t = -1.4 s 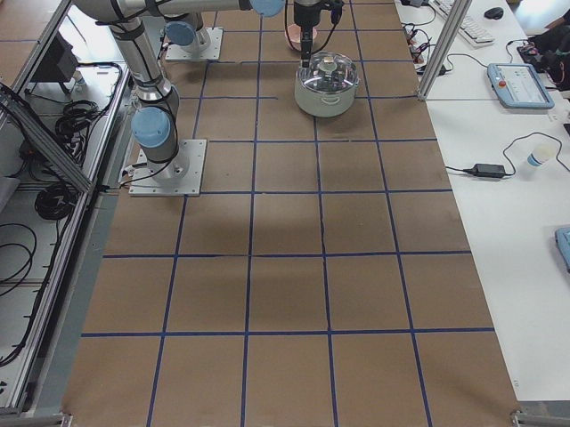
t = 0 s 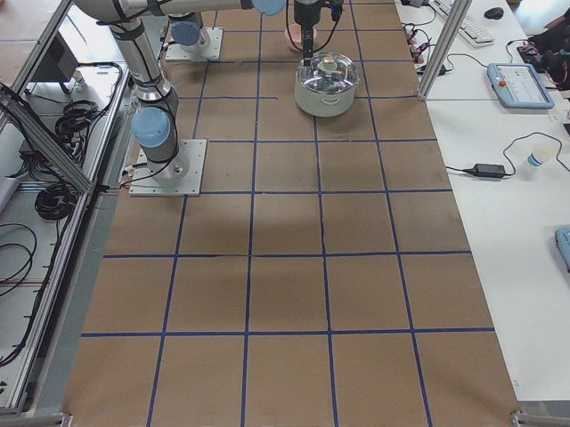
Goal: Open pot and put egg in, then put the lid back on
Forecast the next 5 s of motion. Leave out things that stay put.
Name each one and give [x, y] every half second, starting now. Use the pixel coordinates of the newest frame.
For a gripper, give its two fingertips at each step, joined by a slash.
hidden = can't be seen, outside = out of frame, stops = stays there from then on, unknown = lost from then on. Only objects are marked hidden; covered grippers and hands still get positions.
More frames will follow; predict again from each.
glass pot lid: [328, 71] [328, 71] [328, 71] [328, 71] [328, 71] [328, 70] [328, 66] [329, 62] [324, 58] [316, 66] [309, 74]
robot's left gripper: outside [304, 3]/[300, 13] [302, 11]/[297, 22] [303, 23]/[297, 34] [303, 27]/[296, 37] [301, 28]/[296, 37] [300, 32]/[296, 41] [300, 34]/[297, 44] stops
robot's right gripper: [307, 50]/[308, 66] [324, 52]/[327, 68] [336, 50]/[336, 66] [330, 55]/[330, 69] [330, 60]/[330, 73] [330, 63]/[330, 72] [330, 63]/[330, 71] [331, 54]/[331, 62] [328, 43]/[328, 52] [314, 61]/[313, 71] [310, 64]/[310, 75]

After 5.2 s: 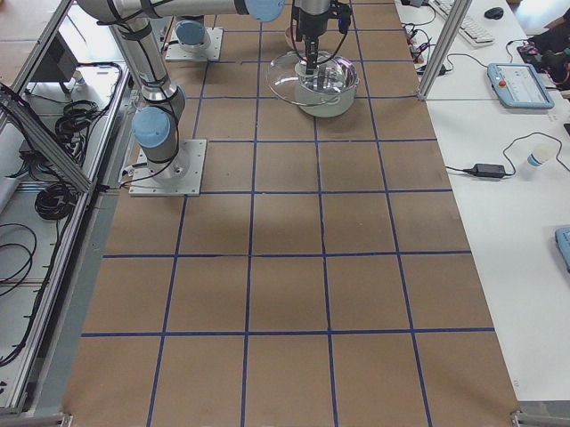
brown egg: hidden hidden hidden hidden hidden hidden hidden hidden hidden [333, 56] [330, 68]
robot's left gripper: [300, 38]/[299, 48] [299, 40]/[298, 49] [299, 42]/[298, 49] [299, 43]/[298, 48] [299, 42]/[299, 48] [305, 34]/[304, 39] [311, 24]/[311, 29] [324, 25]/[324, 30] [331, 36]/[331, 42] [331, 55]/[331, 62] [328, 67]/[327, 74]

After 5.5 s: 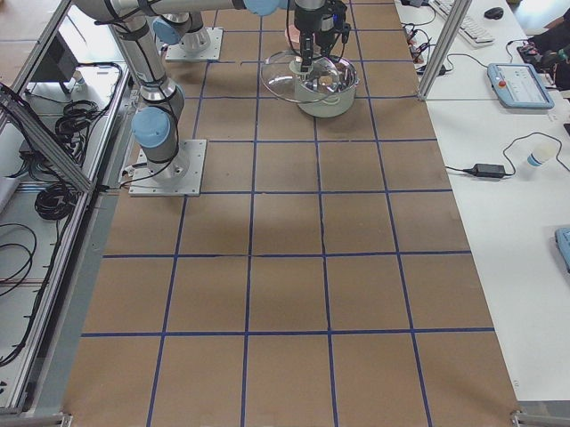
glass pot lid: [299, 75] [300, 74] [316, 68] [332, 63] [331, 66] [330, 67] stops
robot's left gripper: [328, 67]/[327, 74] [336, 40]/[337, 51] outside/[323, 9] outside outside outside outside outside outside stops
robot's right gripper: [304, 62]/[305, 72] [304, 62]/[305, 72] [317, 56]/[319, 66] [335, 51]/[337, 60] [334, 55]/[334, 63] [333, 59]/[334, 67] stops

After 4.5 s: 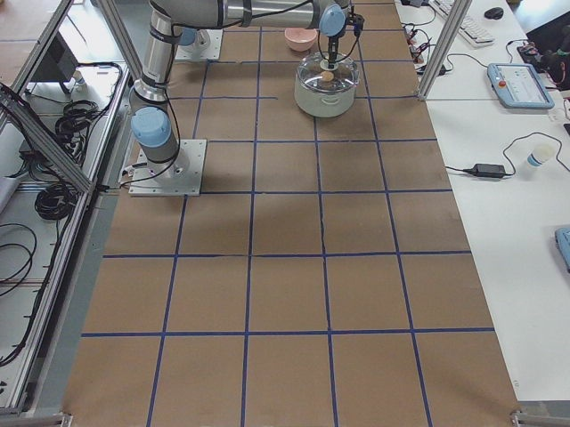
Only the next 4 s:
robot's right gripper: [331, 62]/[331, 69] [331, 63]/[331, 70] [331, 62]/[330, 70] [330, 62]/[330, 70] [331, 53]/[331, 67] [325, 38]/[324, 53] [310, 47]/[310, 63] [310, 45]/[311, 62] [312, 42]/[313, 59]

